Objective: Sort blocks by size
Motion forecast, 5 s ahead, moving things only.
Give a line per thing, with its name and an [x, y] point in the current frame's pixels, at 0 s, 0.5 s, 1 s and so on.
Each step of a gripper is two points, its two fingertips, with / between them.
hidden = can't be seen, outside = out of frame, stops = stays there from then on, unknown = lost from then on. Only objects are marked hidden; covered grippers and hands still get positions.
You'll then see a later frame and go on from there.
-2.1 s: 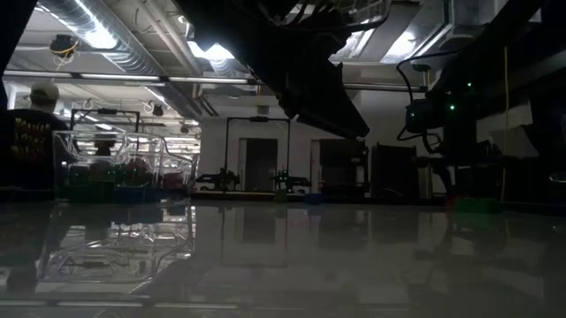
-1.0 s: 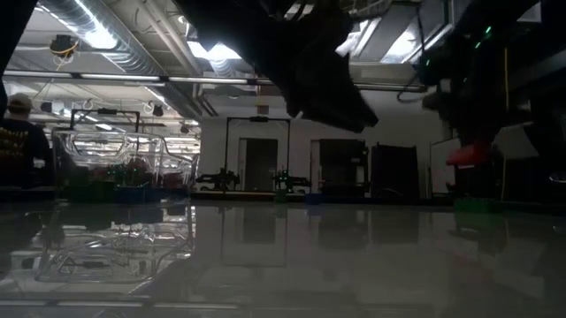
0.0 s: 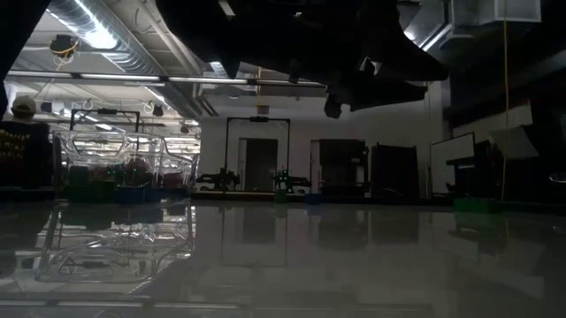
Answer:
robot's left gripper: [426, 93]/[447, 75] [426, 93]/[447, 74] [468, 65]/[496, 40] outside outside outside outside outside outside outside outside

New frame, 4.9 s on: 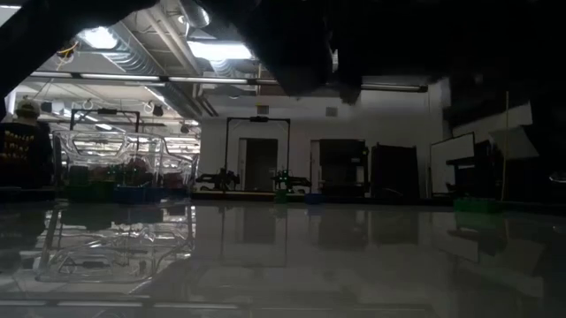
large green block: [477, 206] [477, 206] [477, 206] [477, 206] [477, 206] [478, 206] [486, 197] [505, 155] [525, 80] [529, 44] [516, 37]
robot's left gripper: outside [466, 74]/[491, 63] [345, 94]/[357, 86] [277, 119]/[286, 114] [269, 131]/[277, 128] [269, 131]/[278, 128] [269, 131]/[278, 127] [278, 118]/[289, 112] [290, 129]/[302, 123] stops
robot's right gripper: outside [538, 77]/[534, 83] [496, 115]/[507, 115] [459, 152]/[477, 153] [461, 191]/[476, 188] [468, 205]/[486, 204] [483, 208]/[492, 207] [525, 162]/[534, 164] [523, 80]/[530, 95] [536, 39]/[535, 60] [530, 22]/[523, 44]

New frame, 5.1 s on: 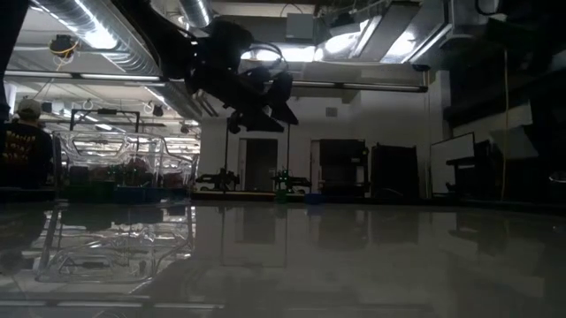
large green block: [513, 36] [498, 42] hidden hidden hidden hidden hidden hidden hidden hidden hidden
robot's left gripper: [286, 129]/[298, 122] [289, 140]/[302, 134] [290, 139]/[302, 134] [290, 138]/[302, 135] [290, 139]/[302, 135] [287, 146]/[299, 143] [287, 145]/[299, 143] [287, 145]/[300, 142] [275, 163]/[290, 162] [269, 183]/[285, 183] [269, 185]/[285, 184]
robot's right gripper: [518, 19]/[510, 41] [520, 13]/[507, 38] outside outside outside outside outside [512, 57]/[493, 67] [487, 43]/[471, 57] [492, 58]/[475, 71] [492, 58]/[475, 71]

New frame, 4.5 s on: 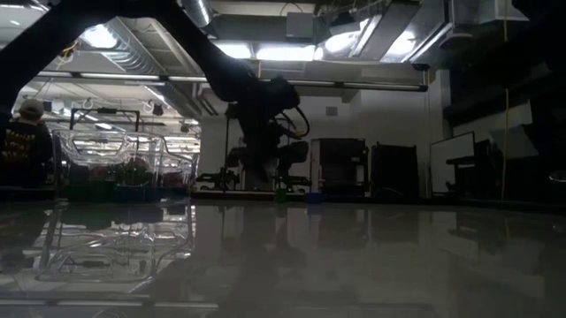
small green block: [280, 197] [280, 197] [280, 197] [280, 196] [280, 194] [279, 191] [280, 155] [223, 105] [172, 146] [164, 181] [164, 181]
robot's left gripper: [269, 183]/[285, 183] [269, 185]/[285, 184] [272, 191]/[289, 188] [270, 196]/[286, 192] [266, 198]/[282, 194] [269, 198]/[276, 196] [286, 166]/[292, 161] [228, 93]/[235, 89] [153, 104]/[164, 104] [211, 118]/[226, 113] [311, 122]/[319, 118]
robot's right gripper: [492, 58]/[475, 71] [492, 58]/[475, 71] [493, 62]/[476, 74] [504, 58]/[483, 72] [505, 58]/[484, 72] [505, 58]/[484, 72] [506, 58]/[484, 72] [506, 37]/[487, 53] [507, 45]/[487, 61] stops

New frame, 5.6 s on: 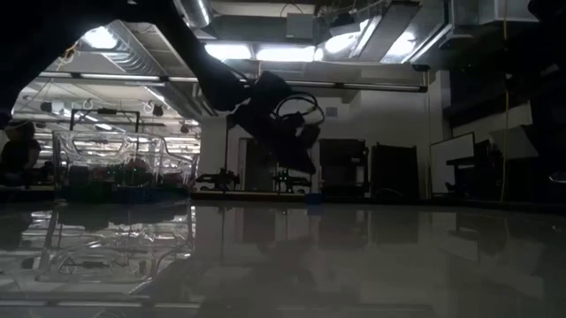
small blue block: [314, 198] [314, 198] [314, 198] [314, 198] [314, 198] [304, 198] [294, 199] [287, 200] [287, 200] [287, 200] [282, 184]
robot's left gripper: [315, 173]/[315, 173] [313, 172]/[313, 172] [317, 120]/[317, 120] [301, 119]/[301, 119] [288, 132]/[288, 132] [279, 138]/[280, 138] [281, 137]/[281, 137] [264, 147]/[265, 147] [257, 164]/[258, 164] [279, 182]/[287, 183] [284, 203]/[292, 207]
robot's right gripper: [510, 44]/[489, 61] [483, 42]/[472, 57] [430, 64]/[432, 73] [362, 135]/[368, 143] [311, 169]/[320, 173] [314, 179]/[325, 181] [303, 191]/[313, 195] [280, 173]/[290, 179] [311, 136]/[320, 139] [340, 97]/[348, 102] [365, 45]/[369, 56]

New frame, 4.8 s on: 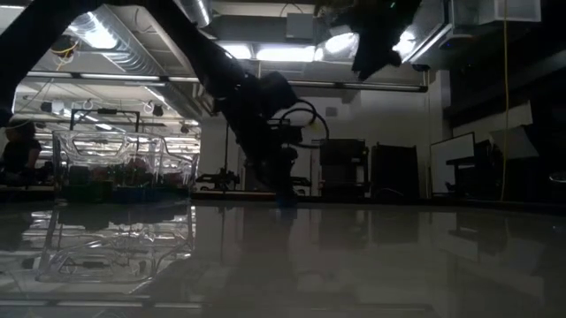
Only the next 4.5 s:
small blue block: [287, 200] [275, 160] [264, 120] [209, 134] [132, 181] stops
robot's left gripper: [284, 197]/[292, 200] [288, 203]/[292, 206] [286, 151]/[290, 151] [193, 90]/[197, 88] [130, 126]/[137, 130] [134, 107]/[140, 108] [151, 61]/[148, 48] [165, 81]/[161, 70] [161, 66]/[156, 56] [149, 72]/[142, 62]
robot's right gripper: [355, 72]/[361, 80] outside/[388, 10] [429, 9]/[419, 30] [461, 51]/[448, 71] [473, 65]/[457, 83] [474, 65]/[458, 83] [474, 66]/[458, 84] [479, 90]/[464, 107] [478, 87]/[463, 104] [475, 76]/[461, 94]

